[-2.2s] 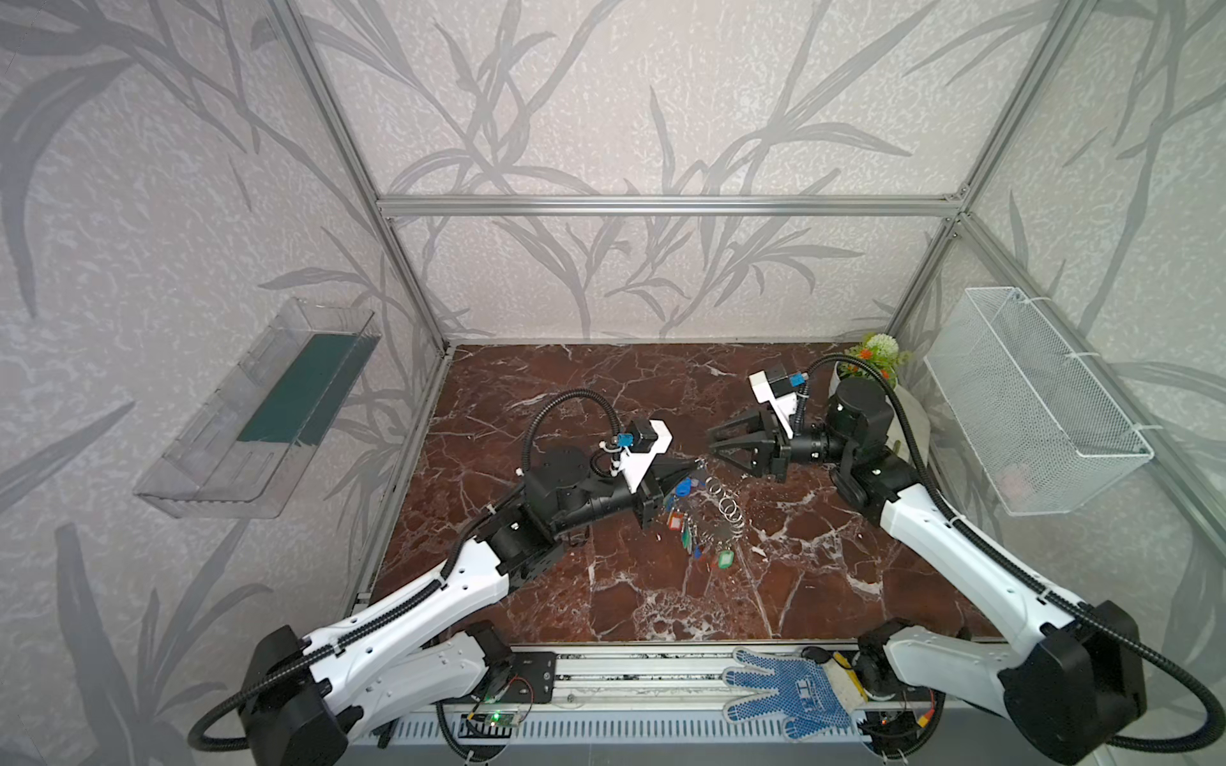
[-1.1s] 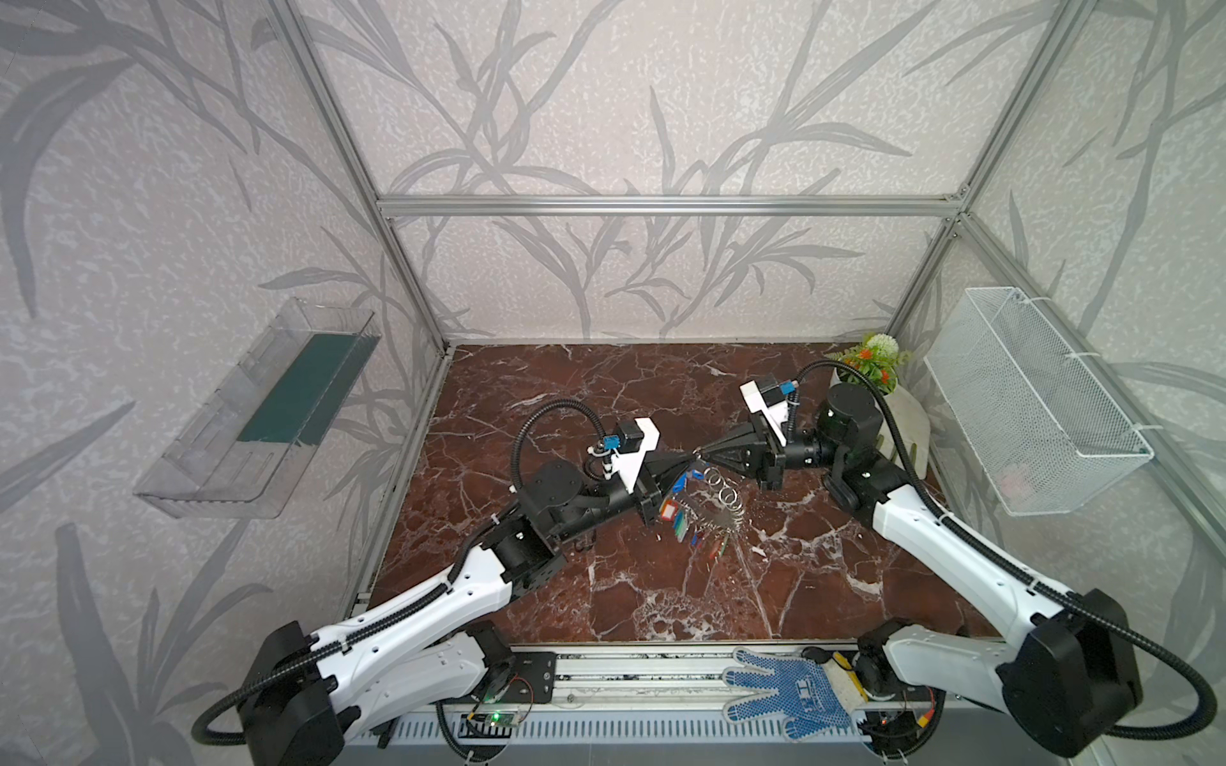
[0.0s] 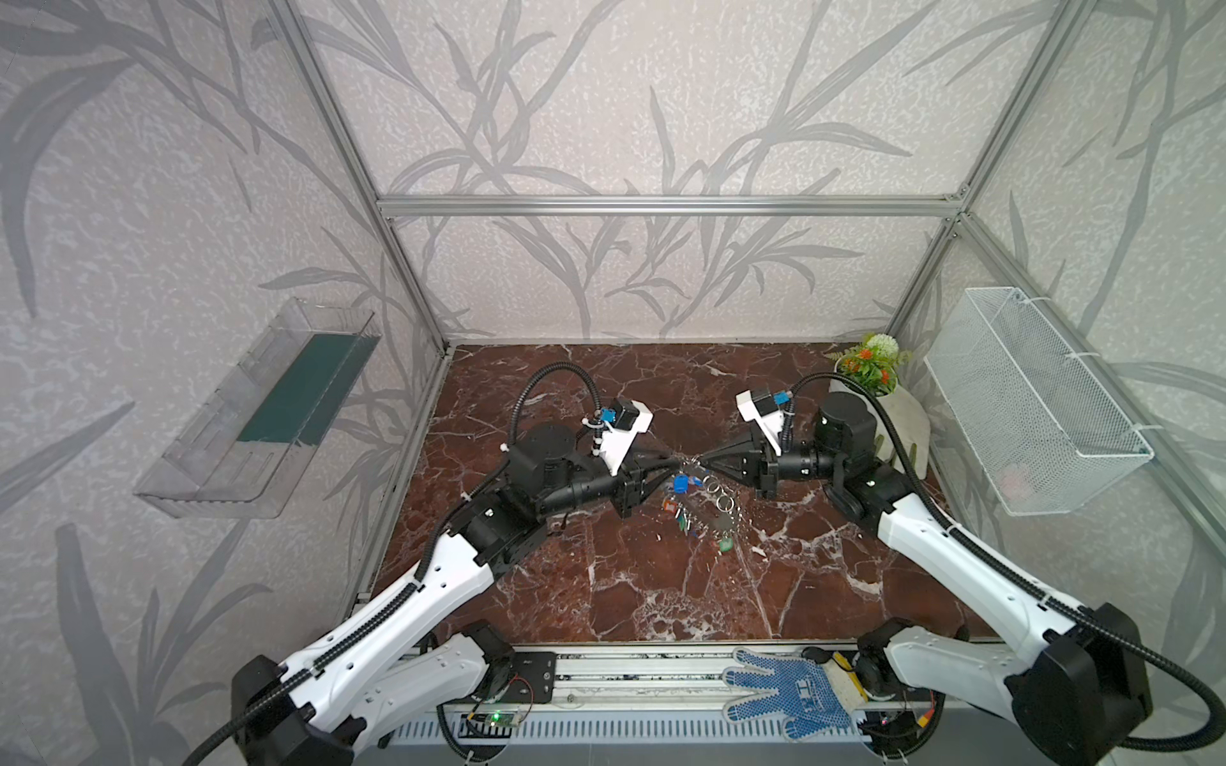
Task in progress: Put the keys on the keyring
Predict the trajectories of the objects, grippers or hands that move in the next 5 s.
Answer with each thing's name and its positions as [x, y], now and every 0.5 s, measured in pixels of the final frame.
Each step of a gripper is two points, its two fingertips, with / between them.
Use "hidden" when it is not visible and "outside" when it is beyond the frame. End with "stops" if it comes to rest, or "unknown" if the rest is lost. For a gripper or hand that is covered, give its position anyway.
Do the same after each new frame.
robot's left gripper: [670, 455]/[678, 465] [679, 451]/[692, 469] [684, 460]/[696, 471] [690, 465]/[696, 470] [693, 468]/[693, 468] [692, 467]/[692, 467] stops

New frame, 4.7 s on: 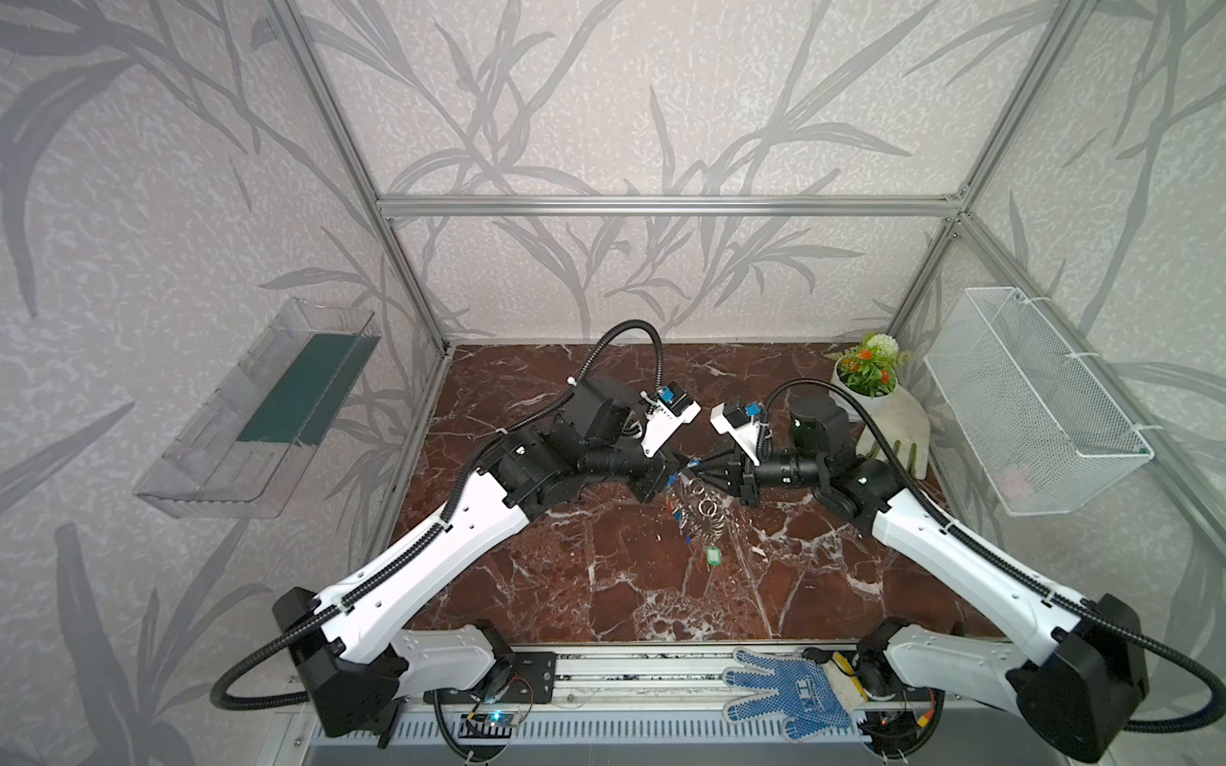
robot's left gripper: [687, 462]/[687, 462] [684, 457]/[684, 457] [681, 453]/[681, 453] [677, 449]/[677, 449] [672, 468]/[672, 468] [674, 458]/[674, 458] [683, 454]/[683, 454] [686, 449]/[686, 449] [680, 449]/[680, 449] [638, 436]/[655, 453] [666, 462]/[672, 475]
robot's right gripper: [688, 473]/[689, 469] [691, 471]/[692, 469] [687, 477]/[688, 475] [702, 473]/[708, 461] [717, 426]/[726, 413] [691, 441]/[693, 428] [691, 452]/[690, 438] [690, 451]/[690, 447] [690, 452]/[690, 451] [692, 463]/[692, 462] [685, 482]/[685, 481]

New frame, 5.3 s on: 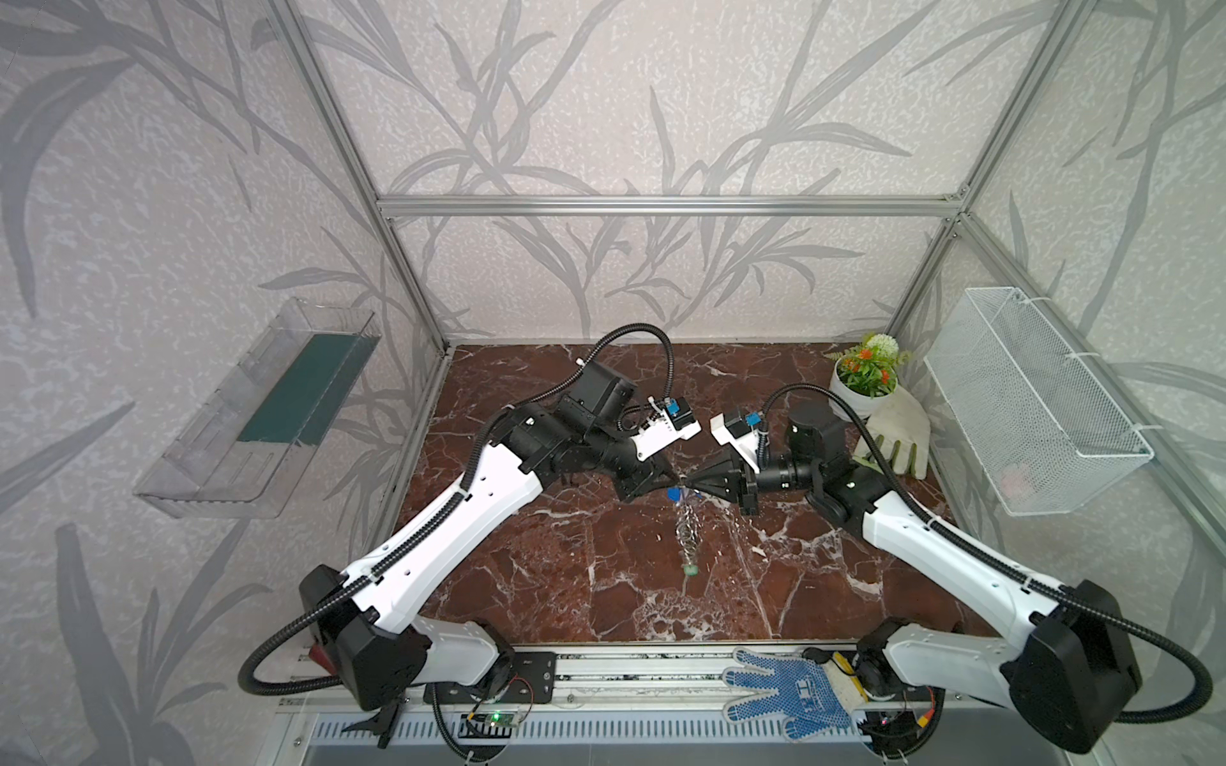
large metal keyring with colored tags: [688, 529] [678, 536] [681, 532] [686, 522] [692, 509] [698, 495] [679, 504] [682, 517] [690, 511] [688, 494] [688, 489]
blue-headed key: [674, 494] [670, 498] [668, 495] [671, 488] [678, 477] [684, 466] [683, 467] [679, 472] [675, 478] [682, 465] [675, 462]
robot's left gripper: [671, 471]/[676, 482] [680, 480]/[680, 482] [680, 480]/[680, 480] [674, 465]/[674, 465] [679, 462]/[679, 462] [683, 453]/[683, 453] [683, 451]/[683, 451] [685, 451]/[685, 451] [684, 450]/[684, 450] [688, 441]/[688, 441] [680, 436]/[680, 436]
robot's right gripper: [685, 482]/[685, 481] [684, 483]/[684, 482] [684, 481]/[684, 480] [697, 470]/[698, 452] [695, 461]/[697, 441] [703, 442]/[708, 425] [688, 464]/[693, 441] [686, 462]/[688, 451] [688, 462]/[689, 456] [682, 473]/[683, 468] [690, 472]/[692, 464]

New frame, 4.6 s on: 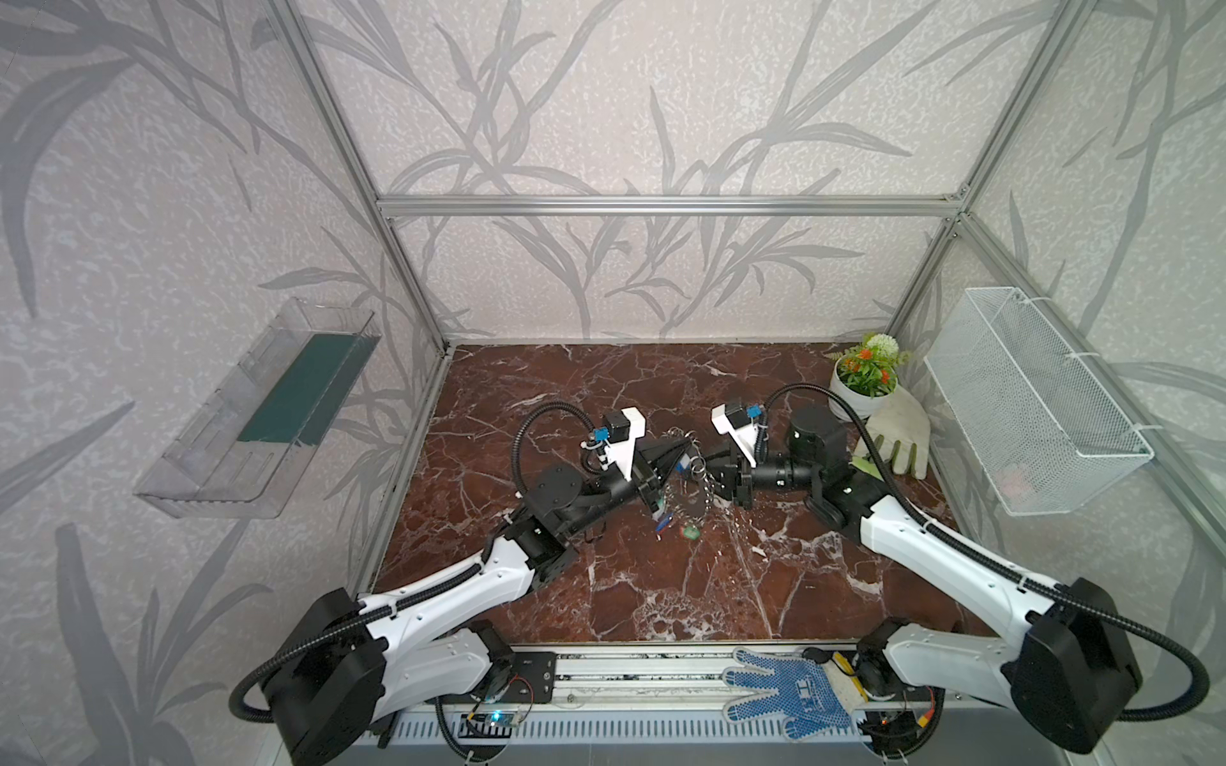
large metal keyring with colored tags: [688, 490] [688, 488] [694, 499] [701, 511] [700, 511] [701, 513] [681, 515] [684, 520] [685, 538] stops
blue-headed key: [684, 462] [673, 462] [679, 472] [686, 483] [686, 481] [687, 478] [689, 479] [698, 497] [684, 501] [672, 506] [682, 498]
robot's left gripper: [688, 439]/[688, 439] [679, 437]/[679, 437] [690, 451]/[690, 451] [696, 460]/[696, 460] [695, 459]/[695, 459] [692, 456]/[692, 456] [655, 442]/[669, 465] [667, 469]/[674, 493] [680, 474]/[682, 489] [688, 483]/[688, 488] [686, 485]/[686, 485]
robot's right gripper: [682, 475]/[683, 469] [696, 466]/[700, 453] [707, 450]/[710, 434] [703, 452]/[703, 439] [700, 455]/[699, 447] [700, 453]/[699, 452] [698, 454]/[698, 453] [692, 477]/[692, 476] [692, 484]/[692, 483] [692, 484]/[692, 483] [693, 480]/[693, 472]

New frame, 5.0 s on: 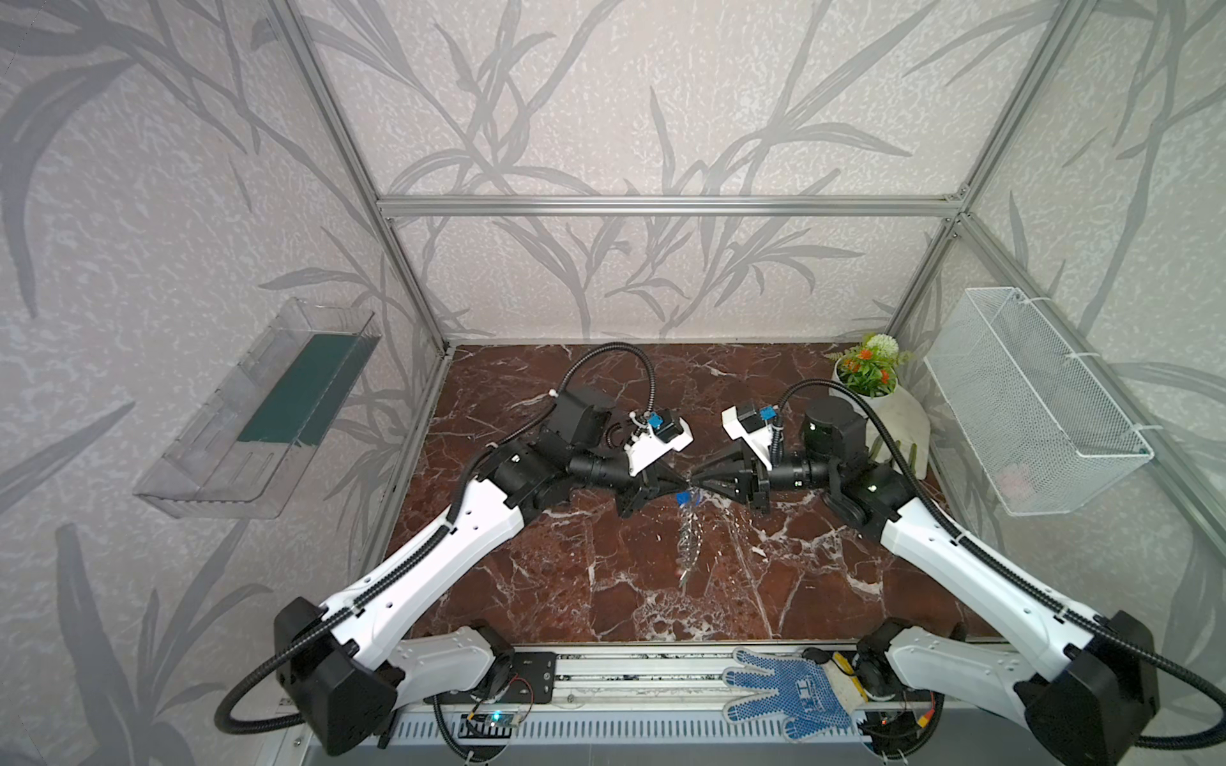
large metal keyring with colored tags: [690, 534] [682, 509] [697, 517] [702, 518] [699, 516] [697, 515] [694, 515] [688, 508] [693, 465] [677, 488] [669, 496]
blue-headed key: [682, 498] [682, 483] [680, 487] [677, 492] [671, 494] [666, 496] [665, 498] [666, 491] [676, 471] [664, 485] [652, 498]
robot's left gripper: [686, 485]/[686, 485] [681, 472]/[681, 472] [689, 466]/[689, 466] [690, 464]/[690, 464] [680, 470]/[680, 470] [677, 476]/[677, 476] [675, 476]/[675, 476] [674, 468]/[674, 468] [681, 425]/[681, 425] [641, 461]/[659, 469] [509, 437]/[560, 422]
robot's right gripper: [693, 480]/[693, 472] [710, 472]/[712, 460] [694, 486]/[696, 471] [688, 483]/[689, 476] [696, 482]/[696, 480] [698, 480]/[698, 478] [701, 483]/[706, 471] [723, 469]/[753, 446] [736, 467]/[770, 449] [743, 468]/[779, 455] [792, 434]/[841, 438]

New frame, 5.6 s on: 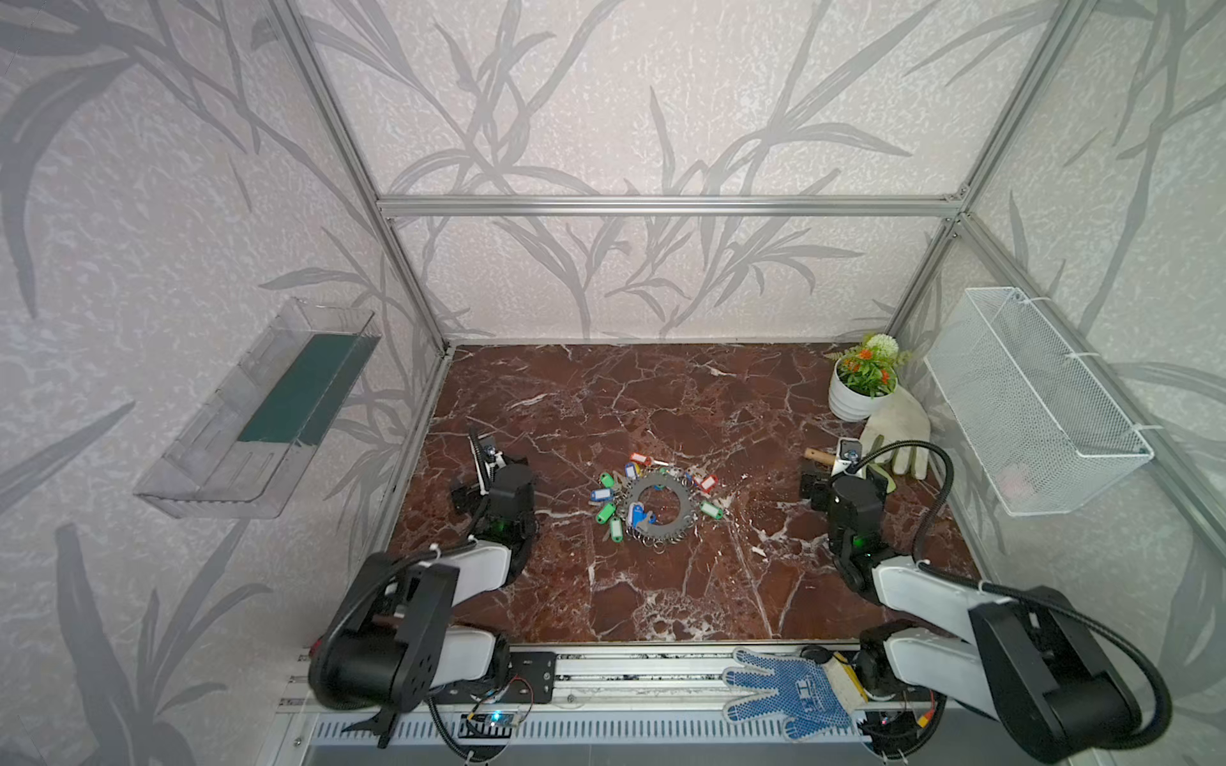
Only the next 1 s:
robot's left gripper: [454, 474]/[501, 457] [461, 450]/[507, 437] [471, 447]/[517, 438]
robot's right gripper: [815, 461]/[867, 468] [790, 449]/[837, 446] [792, 444]/[838, 442]

